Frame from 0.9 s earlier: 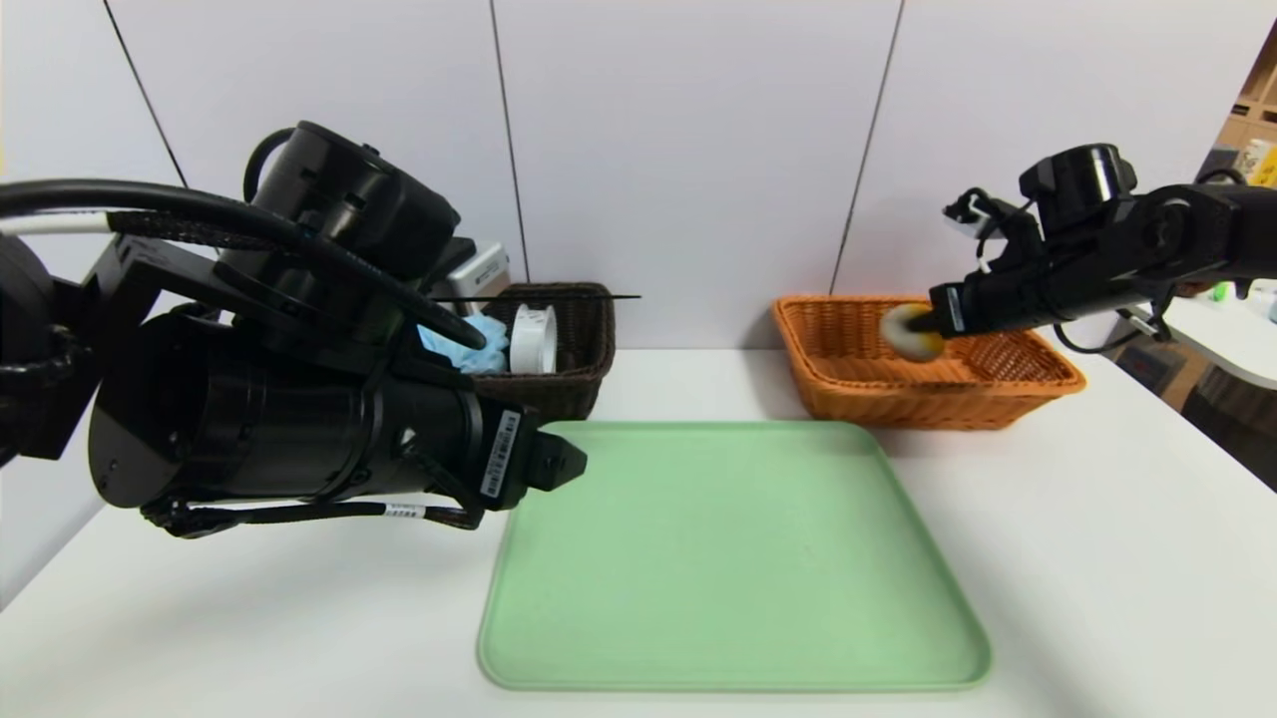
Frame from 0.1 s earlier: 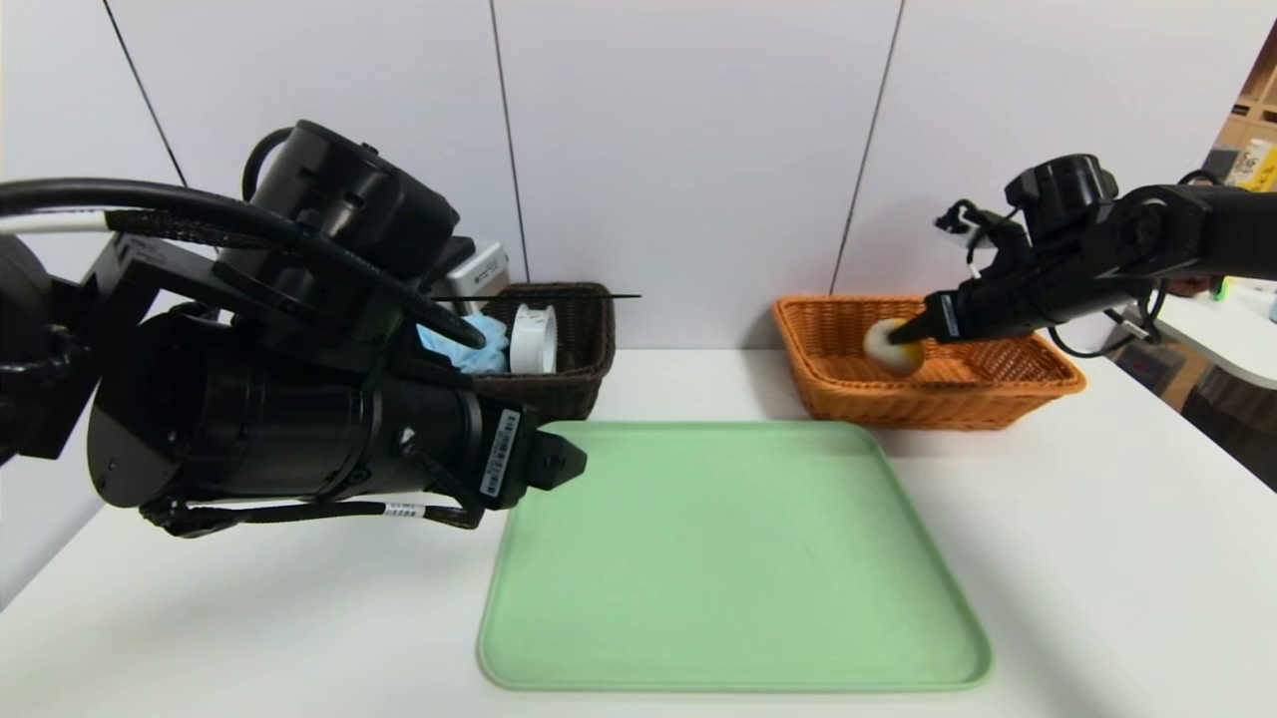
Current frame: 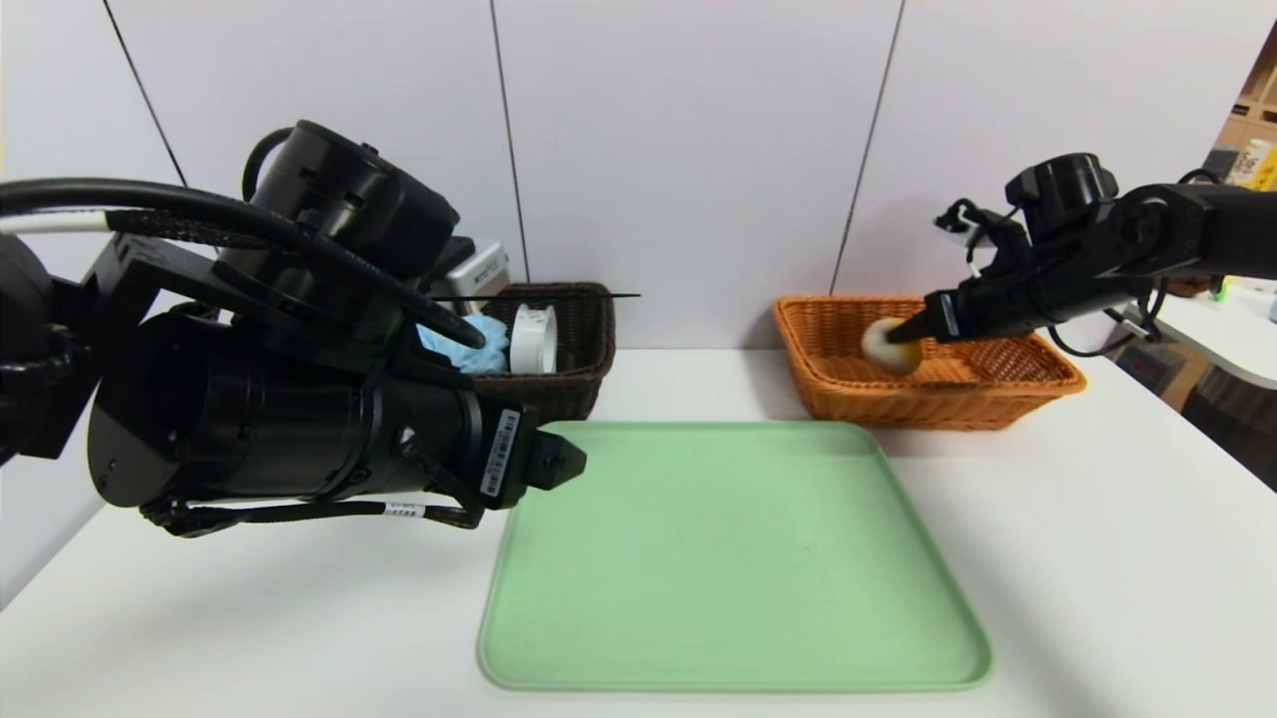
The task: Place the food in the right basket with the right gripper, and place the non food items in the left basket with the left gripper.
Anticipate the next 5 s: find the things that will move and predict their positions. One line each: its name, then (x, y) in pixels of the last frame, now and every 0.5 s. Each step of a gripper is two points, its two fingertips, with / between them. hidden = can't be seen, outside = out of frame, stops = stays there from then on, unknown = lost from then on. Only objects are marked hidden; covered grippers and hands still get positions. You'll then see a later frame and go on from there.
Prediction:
yellow and white egg tart: (892, 345) (884, 343) (850, 373) stops
robot's left gripper: (455, 432)/(570, 464) (457, 428)/(573, 459) (458, 428)/(574, 460) (454, 405)/(571, 433) (344, 341)/(469, 362) (147, 380)/(288, 388) (3, 458)/(164, 474) outside/(71, 554) outside/(38, 634) outside/(51, 701) outside
robot's right gripper: (893, 341)/(937, 335) (887, 335)/(943, 329) (885, 321)/(943, 327) (894, 306)/(956, 314) (938, 274)/(1008, 282) (1094, 329)/(1163, 321) outside outside outside stops

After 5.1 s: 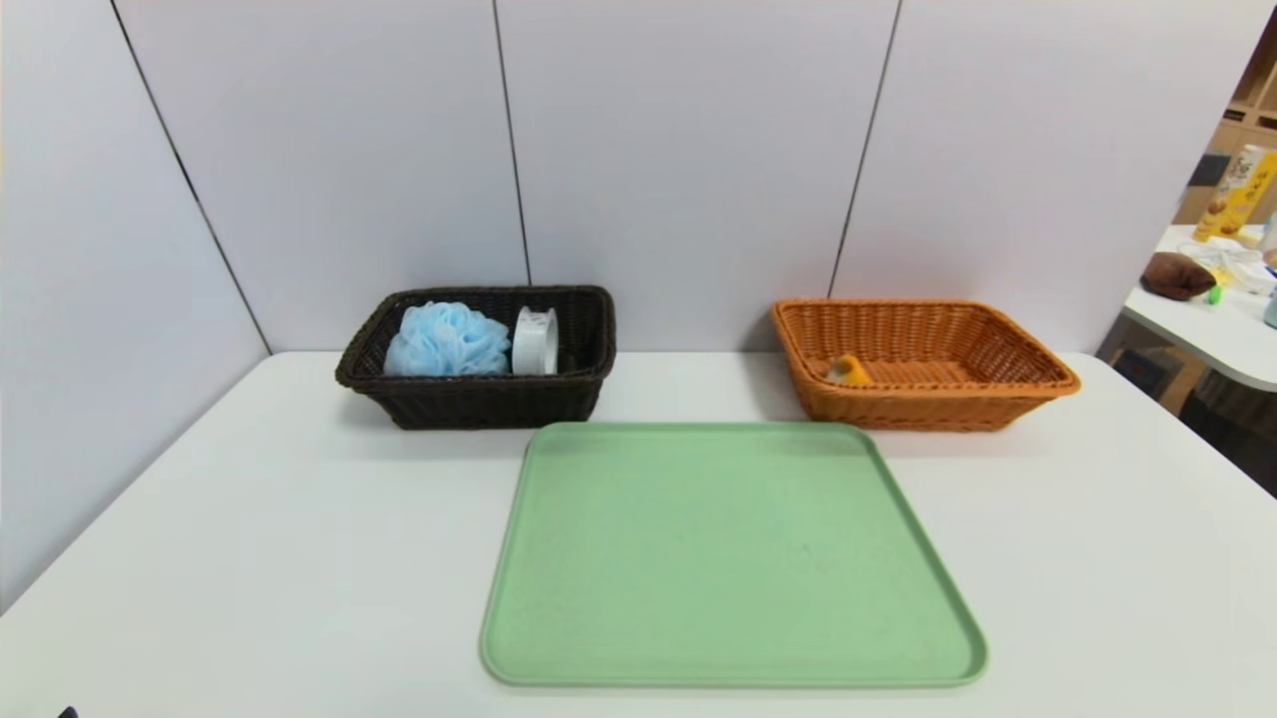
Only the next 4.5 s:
robot's left gripper: outside outside/(103, 687) outside/(126, 712) outside outside outside outside stops

